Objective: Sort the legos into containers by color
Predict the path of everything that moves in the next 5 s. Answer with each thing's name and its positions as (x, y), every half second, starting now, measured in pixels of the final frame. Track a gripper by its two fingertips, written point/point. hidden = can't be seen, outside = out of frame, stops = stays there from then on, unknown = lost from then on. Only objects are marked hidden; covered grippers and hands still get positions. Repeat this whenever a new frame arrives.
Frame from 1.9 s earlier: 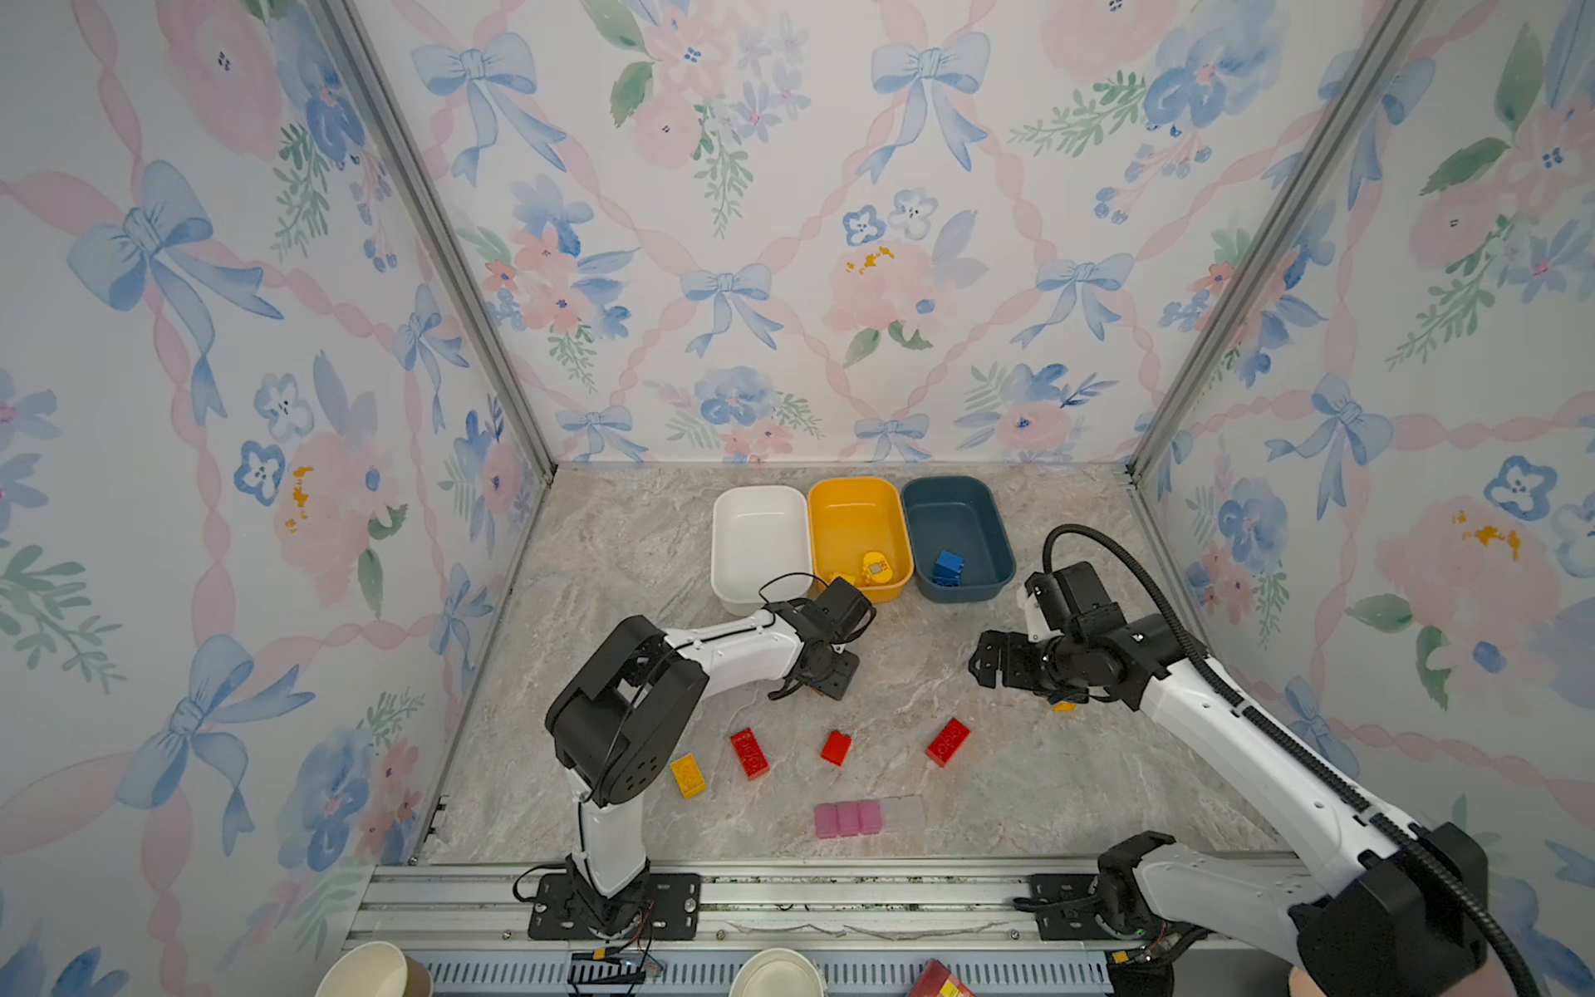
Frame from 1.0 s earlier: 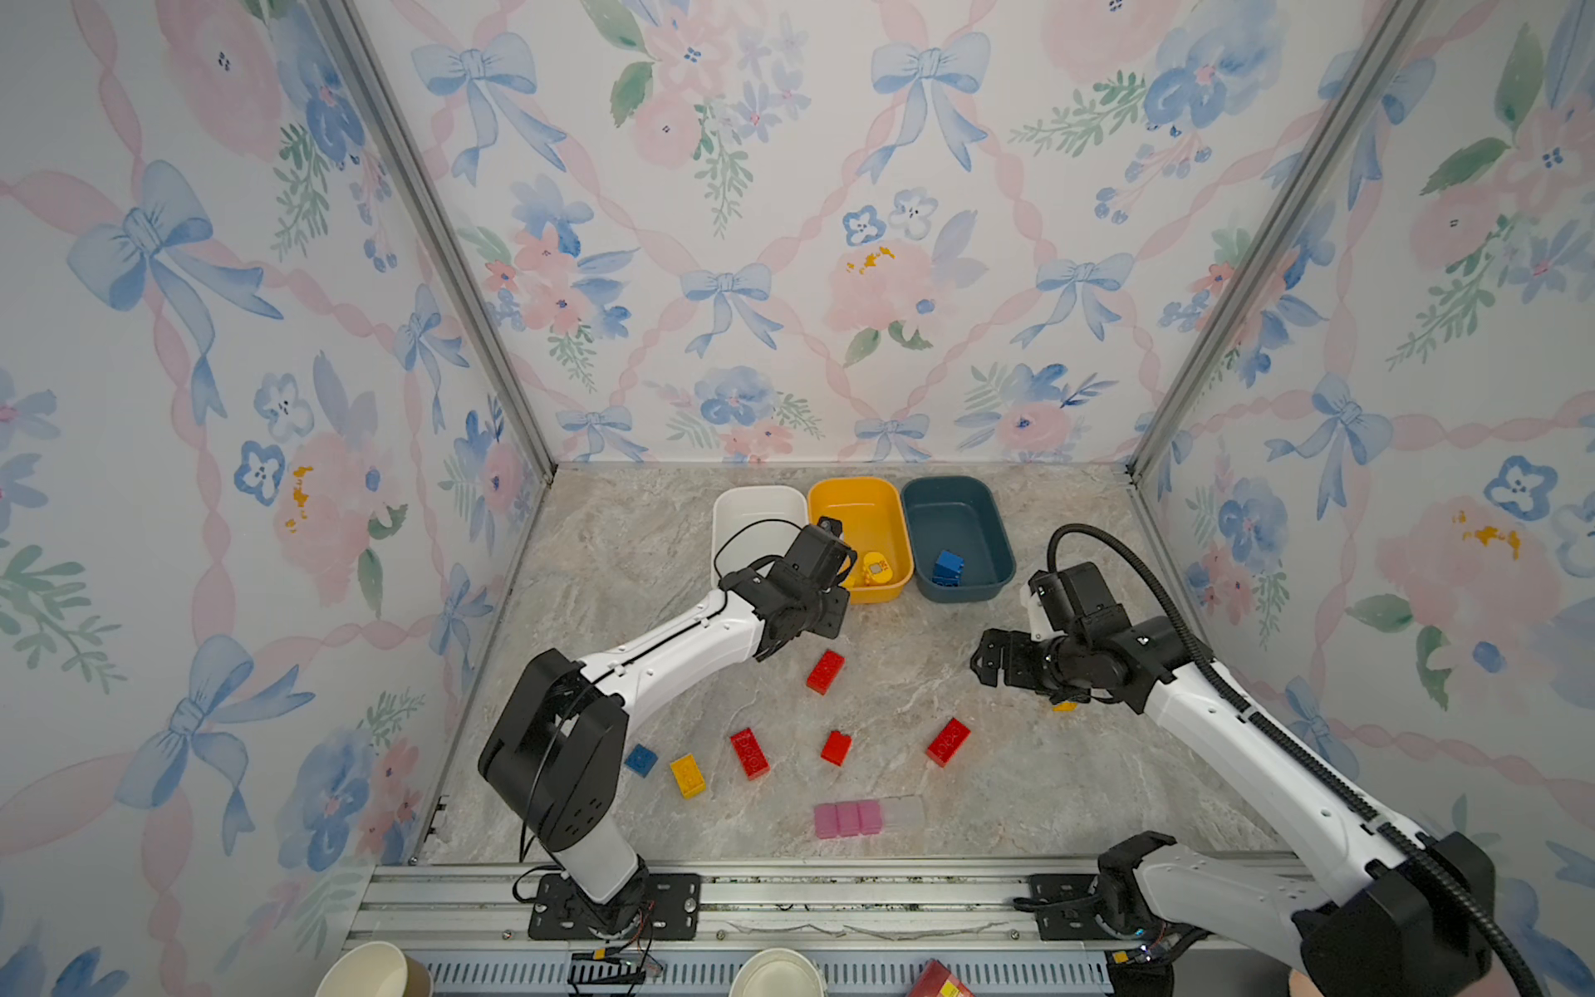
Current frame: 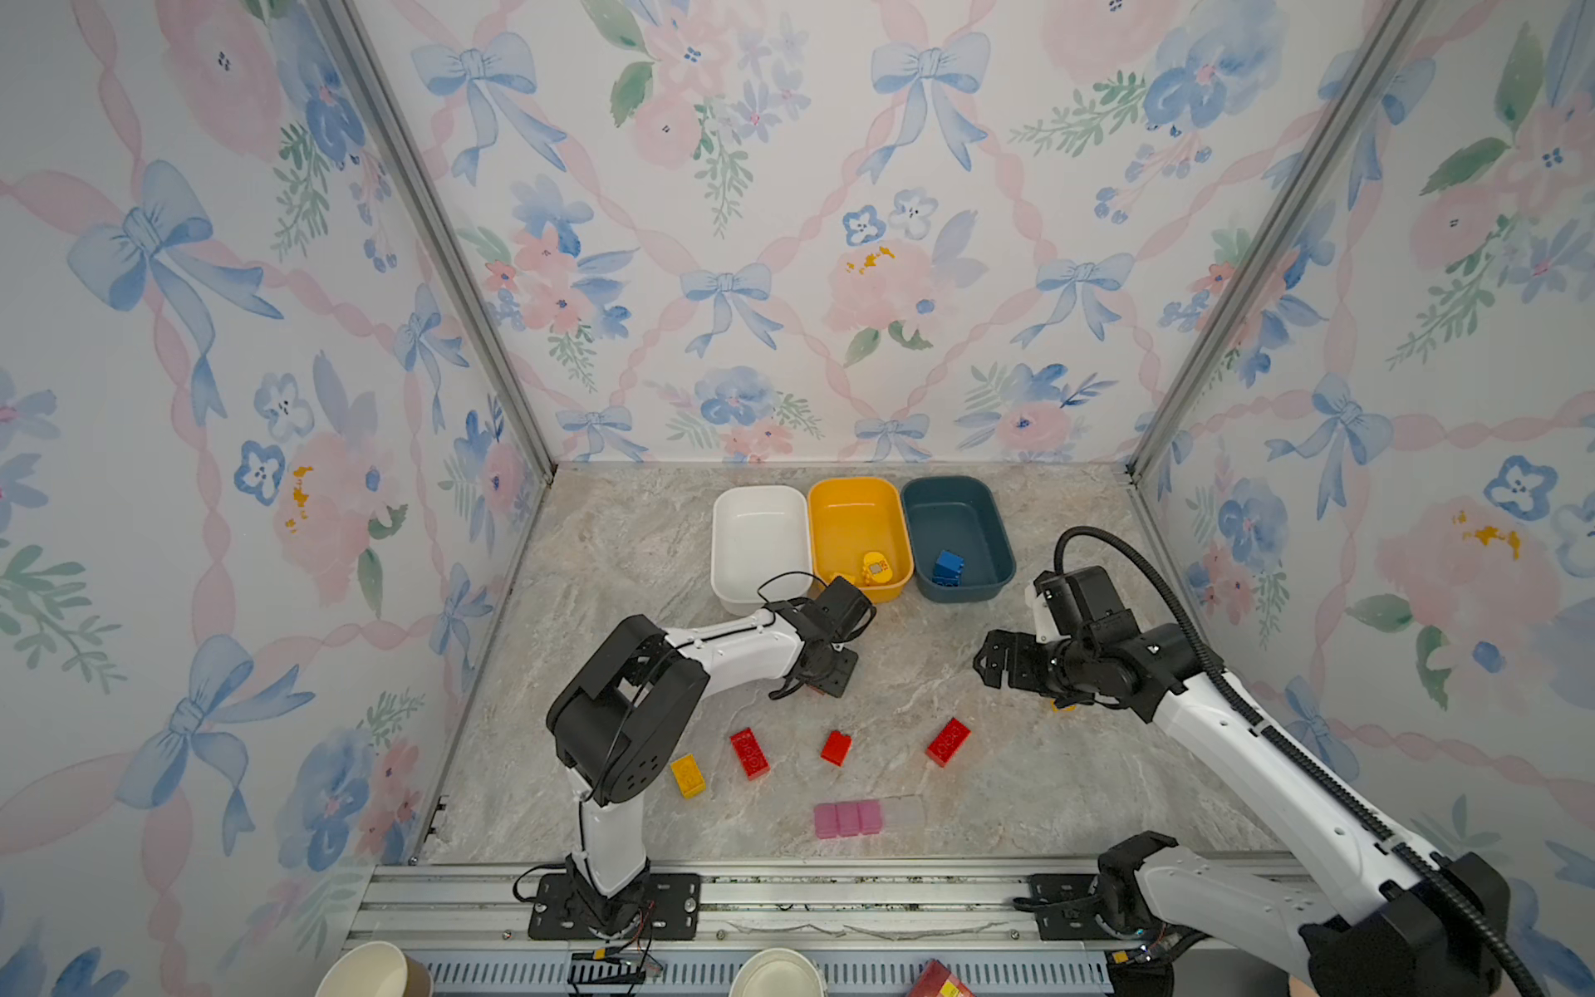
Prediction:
robot's left gripper: (812, 665)/(842, 678) (818, 666)/(834, 673) (780, 562)/(798, 565) (766, 558)/(786, 562) (769, 565)/(811, 574) (804, 594)/(852, 610) (883, 684)/(931, 715) (924, 715)/(971, 750) (939, 731)/(968, 753) (938, 730)/(954, 741) (880, 627)/(897, 633)
robot's right gripper: (975, 663)/(1038, 675) (977, 667)/(1039, 680) (977, 665)/(1039, 679) (973, 663)/(1035, 676) (973, 664)/(1035, 677) (978, 672)/(1040, 686) (1001, 674)/(1062, 694) (1016, 679)/(1074, 706) stops

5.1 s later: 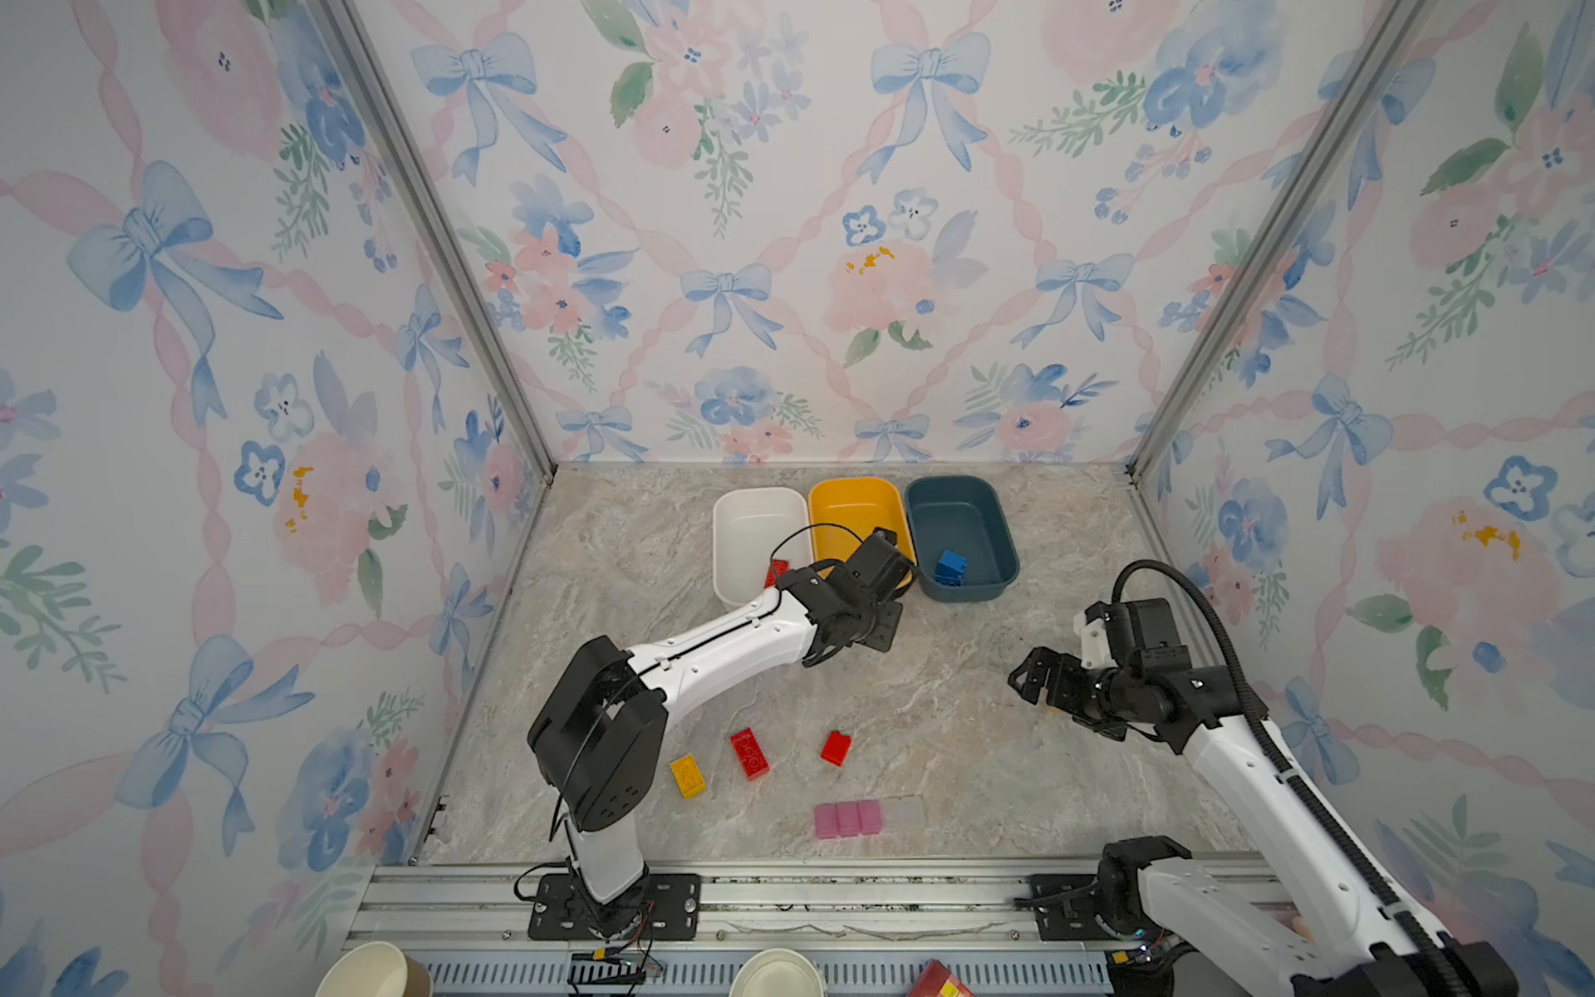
small yellow brick: hidden hidden (1062, 700) (1062, 700) (1062, 700) (1062, 700) (1062, 700) (1060, 699) (1038, 682) (967, 611) hidden
robot's left gripper: (864, 614)/(881, 619) (766, 530)/(782, 531) (745, 550)/(762, 552) (737, 551)/(772, 555) (746, 545)/(795, 546) (745, 562)/(797, 560) (747, 567)/(799, 563) (745, 577)/(798, 573) (736, 583)/(791, 577) (724, 601)/(781, 594) (716, 620)/(774, 611)
robot's right gripper: (1010, 679)/(1067, 706) (999, 681)/(1056, 705) (1000, 672)/(1058, 696) (1008, 674)/(1069, 695) (1035, 681)/(1101, 698) (1027, 677)/(1089, 694) (1033, 680)/(1079, 692) (1038, 688)/(1070, 696) (1028, 680)/(1049, 684) (941, 590)/(961, 590) (865, 550)/(884, 548)

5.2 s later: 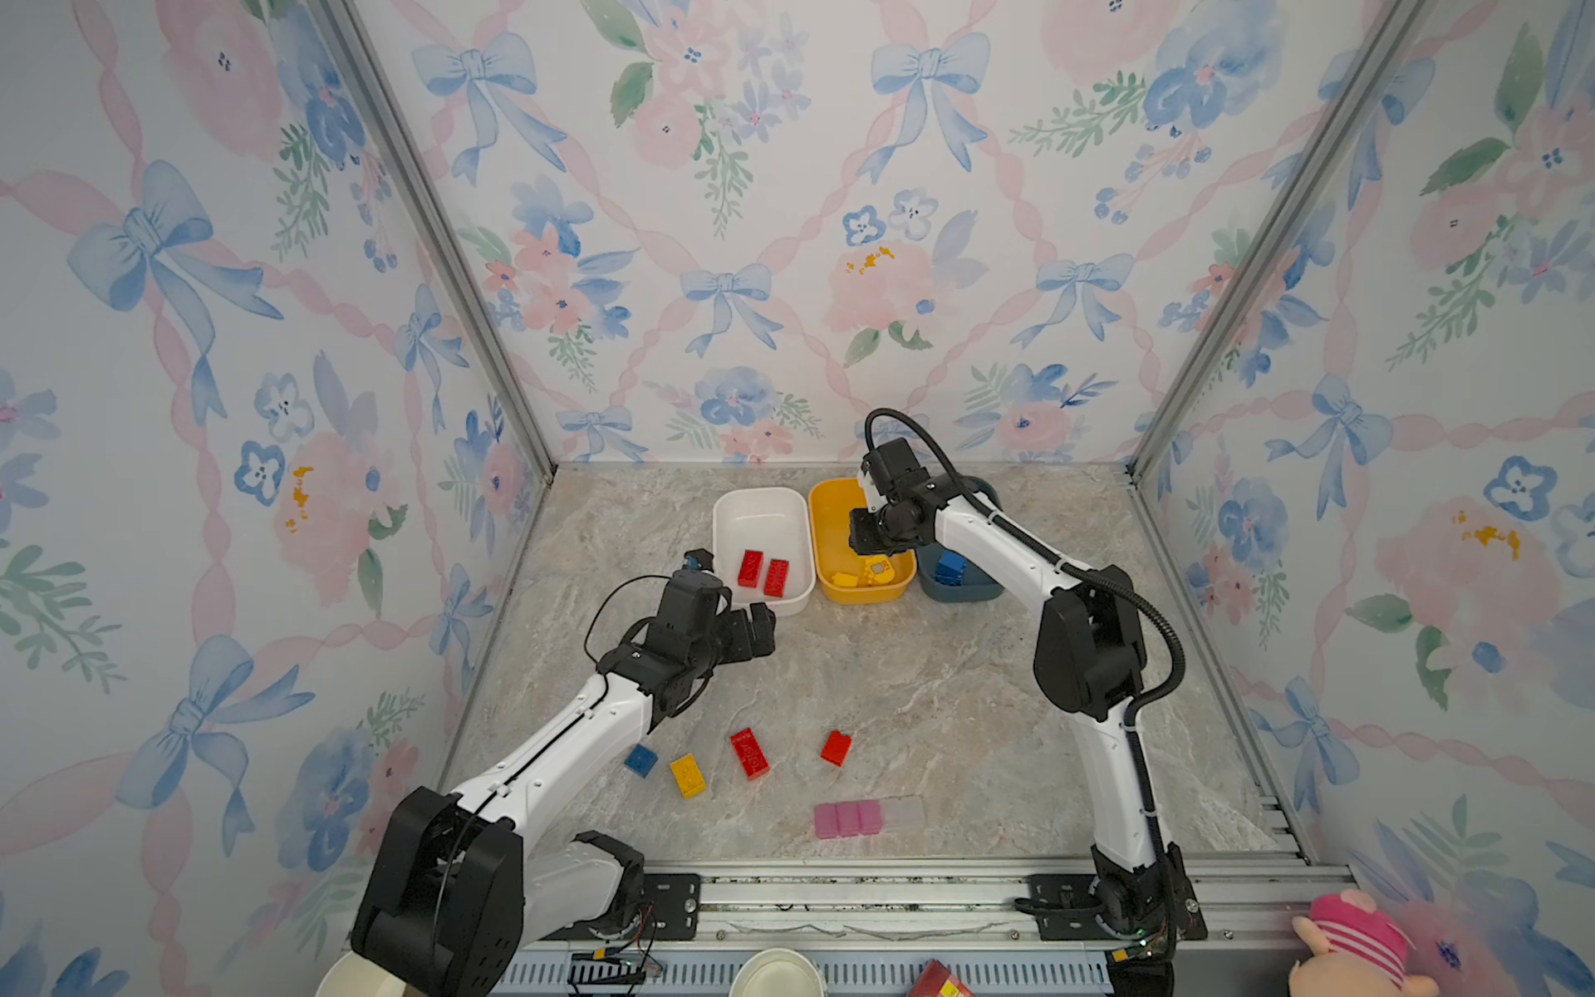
robot's left gripper: (714, 628)/(772, 617) (712, 645)/(769, 632) (720, 683)/(780, 669) (726, 733)/(777, 721) (724, 758)/(770, 749) (738, 754)/(768, 748) (744, 752)/(762, 748) (747, 648)/(765, 644) (757, 528)/(774, 526) (766, 521)/(781, 521) (753, 536)/(787, 535)
robot's right gripper: (851, 541)/(868, 540) (836, 561)/(868, 558) (849, 557)/(892, 553) (878, 599)/(926, 593) (895, 613)/(944, 607) (901, 617)/(951, 612) (905, 613)/(956, 609) (909, 610)/(960, 608) stops

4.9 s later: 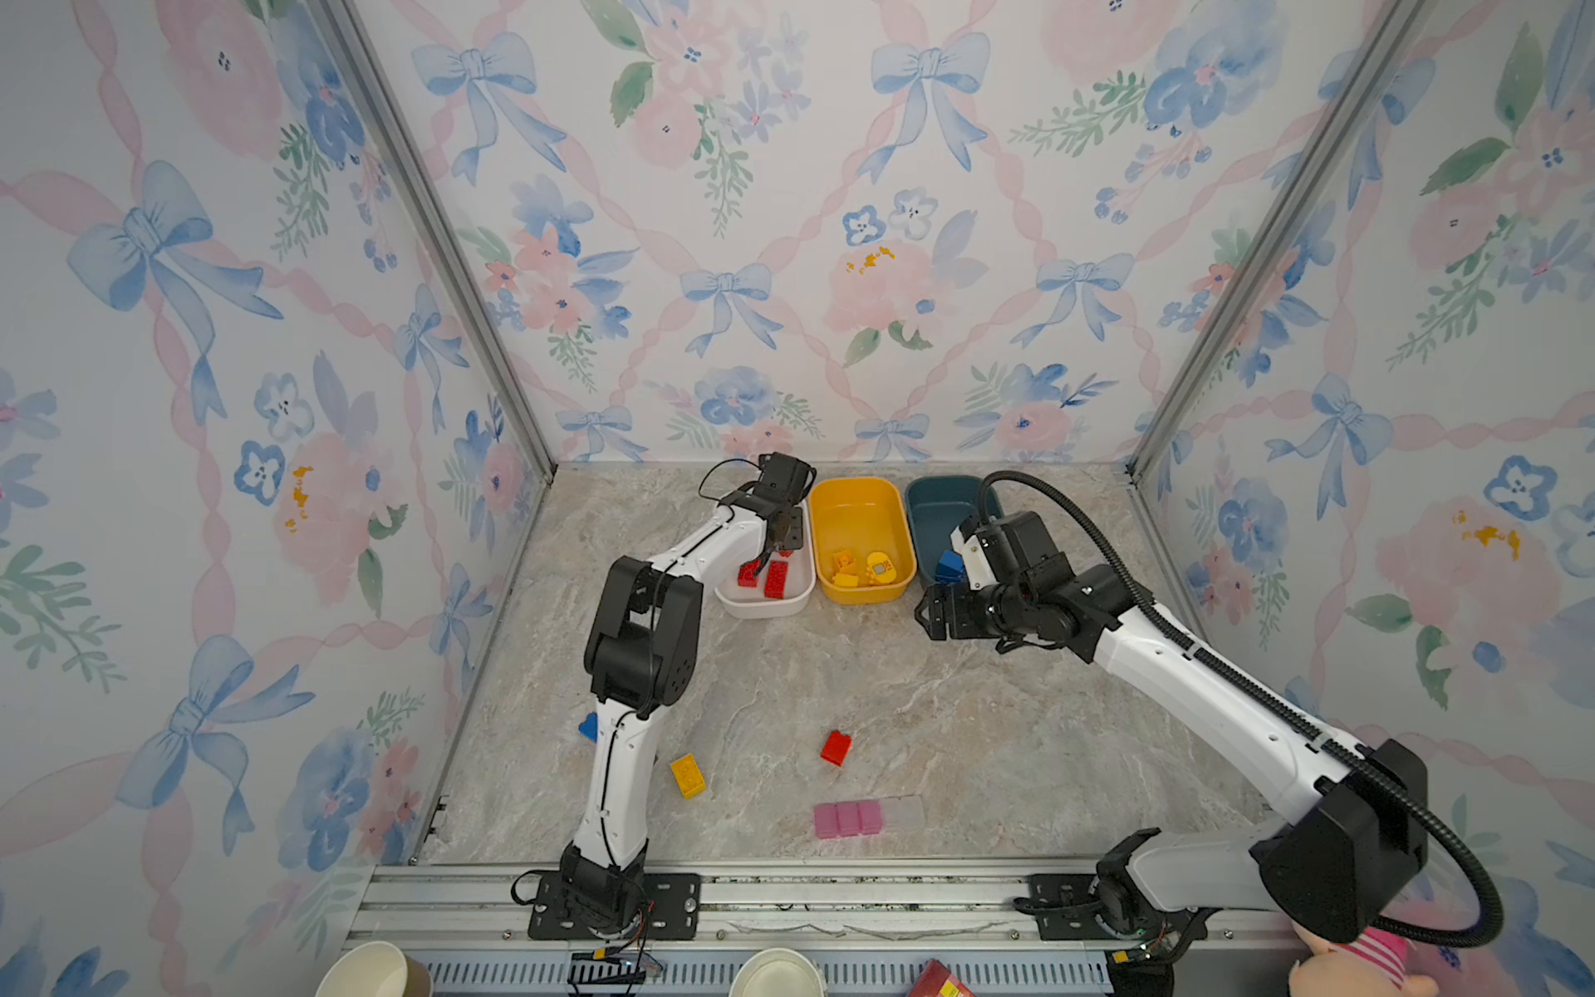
robot's left gripper: (755, 531)/(787, 530) (760, 539)/(803, 539) (786, 612)/(840, 621) (814, 701)/(864, 718) (822, 738)/(859, 753) (827, 749)/(848, 758) (825, 739)/(843, 746) (802, 616)/(821, 619) (768, 558)/(786, 560) (753, 543)/(783, 546) (747, 541)/(786, 544)
robot's right gripper: (916, 614)/(969, 612) (917, 618)/(971, 616) (925, 633)/(981, 632) (941, 651)/(1000, 653) (954, 653)/(1014, 658) stops

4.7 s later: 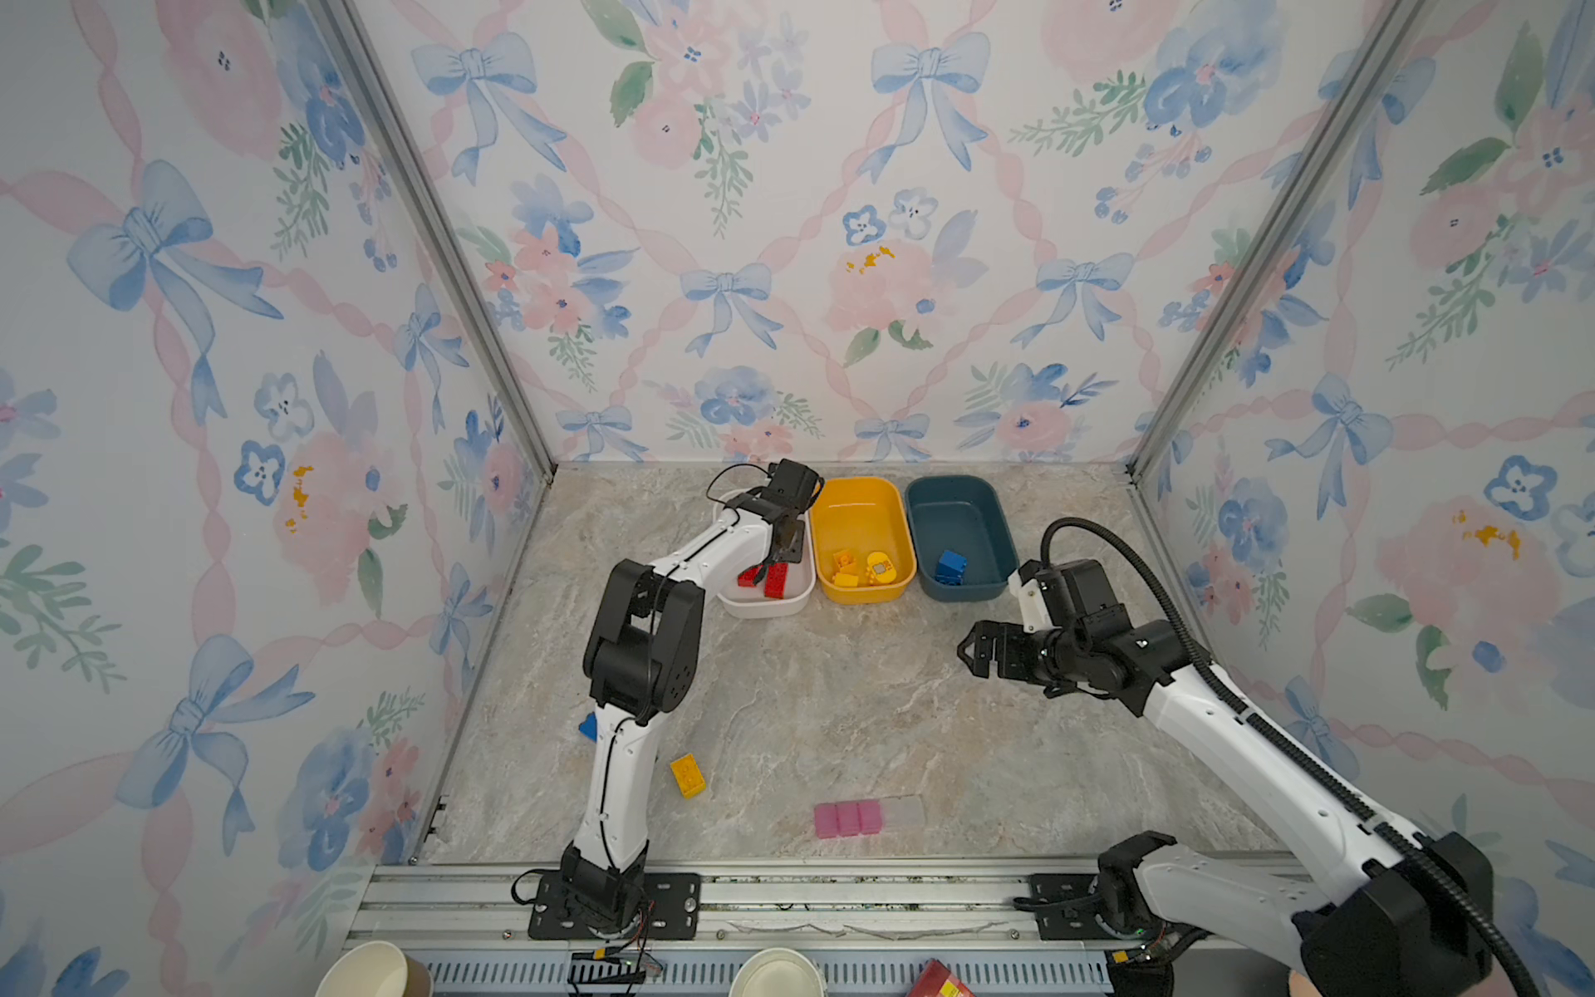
robot's left gripper: (749, 540)/(785, 544) (746, 542)/(788, 545) (733, 590)/(780, 591) (712, 661)/(765, 656) (689, 715)/(744, 697) (671, 766)/(721, 741) (669, 783)/(715, 758) (671, 788)/(705, 771) (681, 782)/(700, 772) (724, 687)/(742, 680) (806, 577)/(823, 575)

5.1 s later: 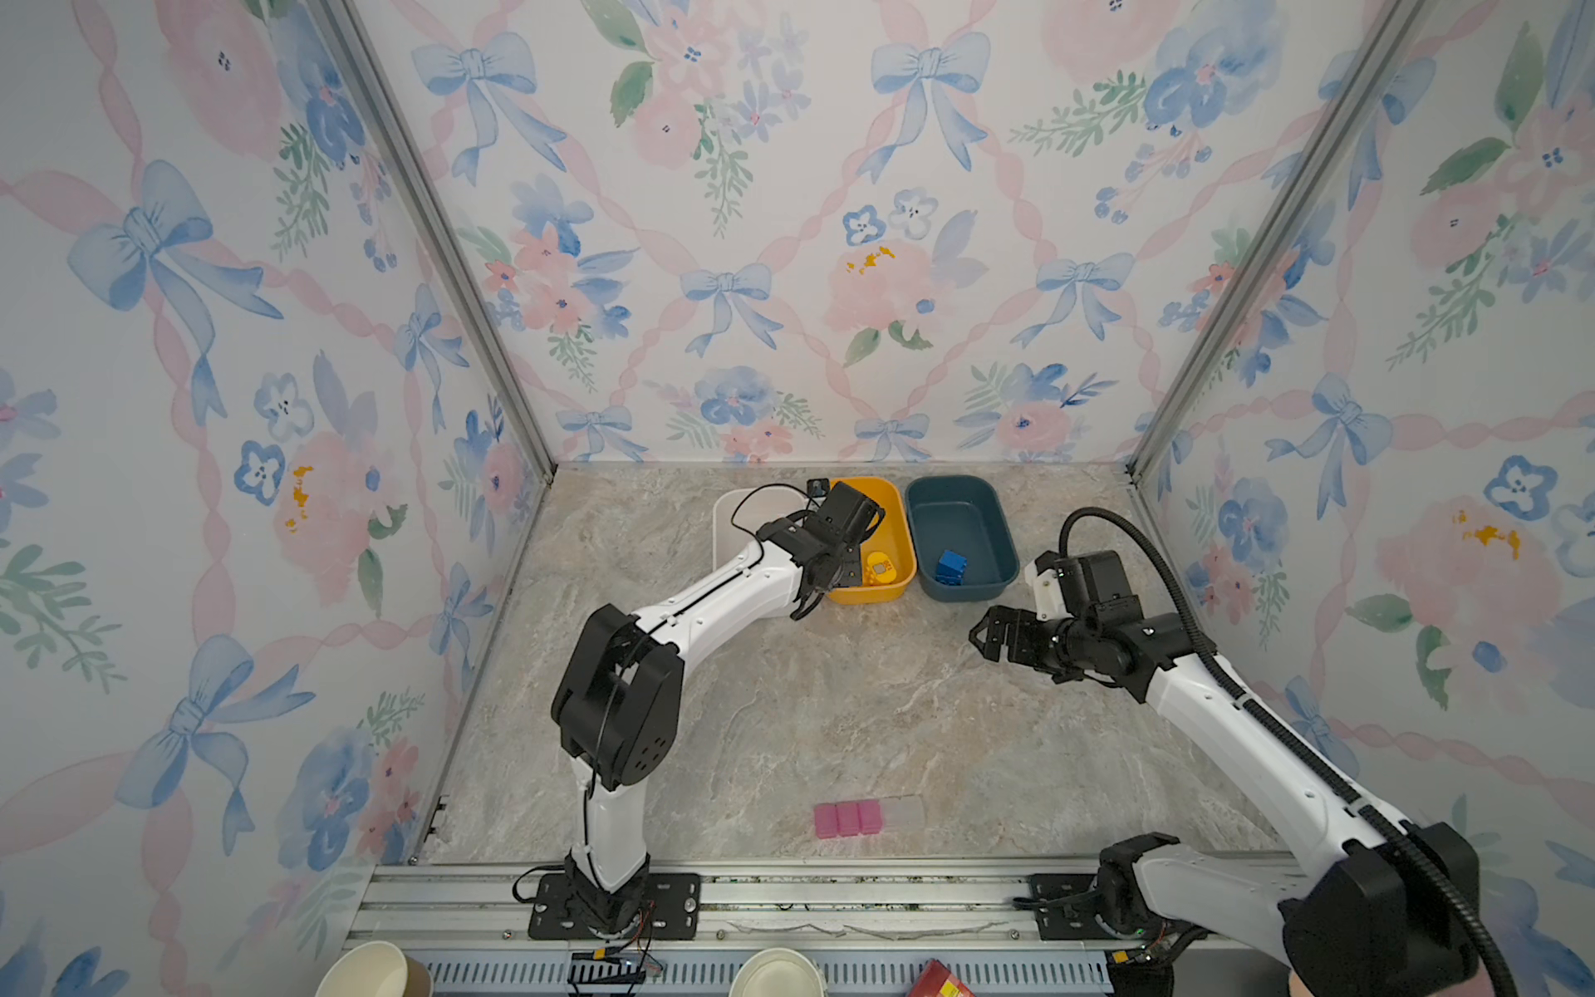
robot's left gripper: (820, 566)/(837, 565) (861, 542)/(877, 542) (854, 539)/(893, 541) (830, 539)/(879, 542) (745, 620)/(801, 616) (669, 686)/(721, 663) (628, 759)/(672, 723) (625, 768)/(662, 735) (629, 775)/(658, 747) (639, 768)/(655, 754) (683, 703)/(701, 693)
robot's right gripper: (972, 635)/(1028, 649) (978, 635)/(1033, 651) (980, 635)/(1035, 652) (977, 637)/(1031, 653) (967, 641)/(1020, 656) (961, 644)/(1013, 657) (959, 647)/(1010, 657) (962, 643)/(1012, 654) (962, 641)/(1013, 652) (966, 639)/(1018, 651) (1003, 644)/(1057, 668)

